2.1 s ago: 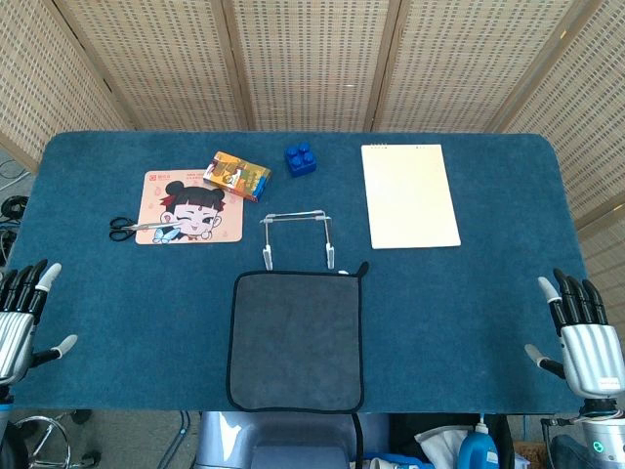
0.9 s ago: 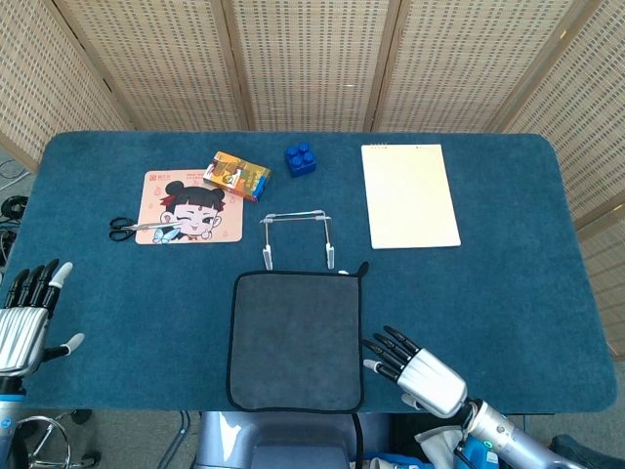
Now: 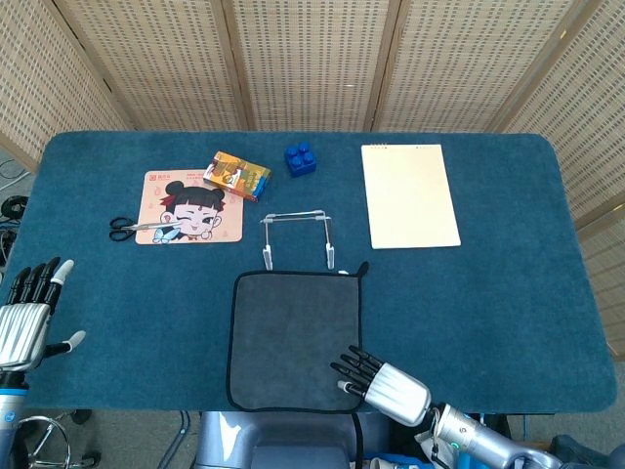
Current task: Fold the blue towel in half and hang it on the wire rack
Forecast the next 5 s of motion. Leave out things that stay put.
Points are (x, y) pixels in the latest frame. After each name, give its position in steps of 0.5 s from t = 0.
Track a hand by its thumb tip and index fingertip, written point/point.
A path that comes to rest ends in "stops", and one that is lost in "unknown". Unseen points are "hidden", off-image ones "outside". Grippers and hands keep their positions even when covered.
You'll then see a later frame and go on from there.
left robot hand: (83, 333)/(71, 262) (79, 332)/(65, 261) (80, 333)/(66, 261) (81, 333)/(67, 261) (82, 333)/(69, 262) (86, 334)/(76, 263) (112, 347)/(112, 284) (176, 384)/(197, 353) (211, 403)/(229, 382) (221, 407)/(236, 391) (225, 409)/(239, 394)
right robot hand: (372, 407)/(339, 384) (355, 408)/(326, 392) (350, 405)/(323, 387) (347, 401)/(323, 384) (346, 398)/(323, 382) (347, 399)/(328, 385) (349, 398)/(332, 387) stops

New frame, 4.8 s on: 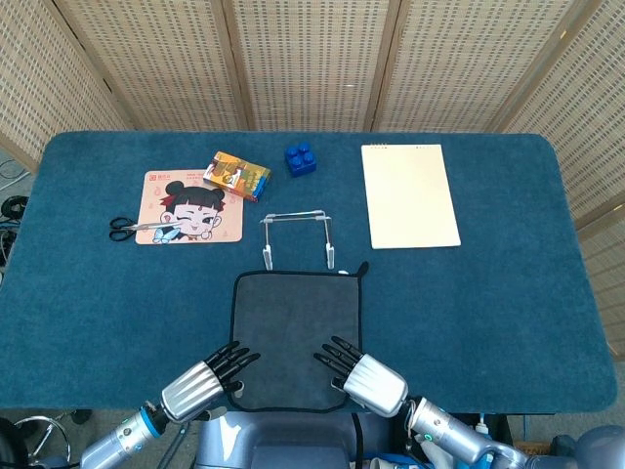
blue and grey towel: (296, 342) (296, 342) (296, 342) (296, 342) (296, 341) (296, 340) (296, 335) (296, 324) (296, 315) (296, 310) (296, 306)
left robot hand: (225, 409)/(238, 395) (227, 407)/(240, 394) (233, 406)/(246, 394) (239, 404)/(251, 394) (244, 399)/(254, 392) (245, 395)/(252, 390) (242, 383)/(249, 377) (241, 357)/(249, 351) (249, 334)/(255, 328) (255, 315)/(260, 309) (253, 305)/(258, 298)
right robot hand: (348, 398)/(333, 387) (348, 398)/(333, 387) (347, 398)/(332, 387) (347, 397)/(332, 387) (347, 396)/(333, 386) (348, 395)/(334, 385) (349, 388)/(334, 377) (349, 365)/(335, 353) (346, 338)/(335, 326) (346, 315)/(337, 302) (350, 299)/(342, 286)

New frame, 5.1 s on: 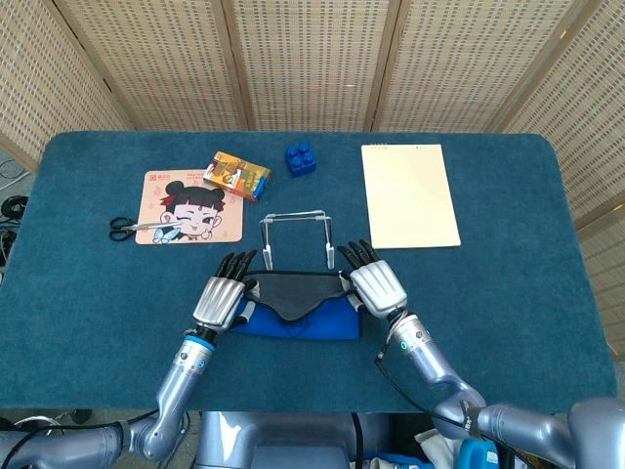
left robot hand: (252, 303)/(257, 296) (247, 297)/(256, 280) (245, 294)/(254, 252) (237, 291)/(244, 243) (223, 295)/(231, 245) (208, 315)/(222, 262) (216, 339)/(232, 305) (225, 334)/(238, 305) (229, 334)/(244, 306) (237, 332)/(247, 311) (240, 328)/(245, 317)
right robot hand: (351, 296)/(343, 282) (351, 290)/(344, 277) (353, 286)/(346, 269) (360, 296)/(345, 242) (378, 289)/(362, 229) (428, 304)/(428, 239) (454, 344)/(467, 279) (453, 346)/(466, 280) (448, 347)/(459, 281) stops

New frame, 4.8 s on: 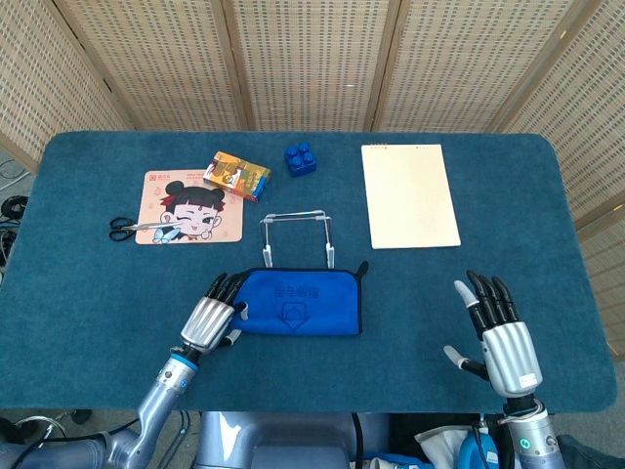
blue and grey towel: (297, 302) (297, 302) (297, 301) (294, 299) (278, 293) (269, 280) (282, 269) (286, 257) (289, 246) (293, 235) (297, 233)
left robot hand: (239, 329)/(245, 318) (240, 325)/(245, 317) (239, 314)/(243, 305) (236, 299)/(241, 290) (235, 273)/(240, 264) (249, 252)/(254, 243) (277, 234)/(283, 226) (284, 224)/(290, 215) (290, 211)/(296, 203) (296, 198)/(302, 190) (301, 185)/(307, 177)
right robot hand: (445, 348)/(456, 282) (445, 348)/(456, 282) (445, 348)/(455, 282) (445, 347)/(455, 282) (448, 343)/(461, 277) (452, 341)/(466, 274) (453, 339)/(468, 272) (457, 336)/(473, 269) (459, 334)/(476, 266) stops

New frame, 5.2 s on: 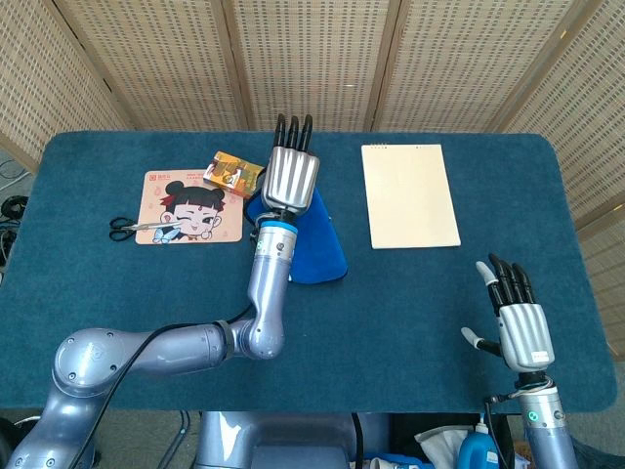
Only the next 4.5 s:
blue and grey towel: (299, 233) (307, 226) (306, 231) (308, 218) (309, 216) (309, 226) (309, 237) stops
left robot hand: (303, 179)/(309, 171) (312, 169)/(318, 161) (308, 176)/(313, 169) (303, 159)/(309, 151) (297, 160)/(302, 152) (296, 175)/(299, 142) (295, 181)/(298, 112) (284, 173)/(287, 98) (205, 206)/(200, 126) (145, 273)/(133, 197)

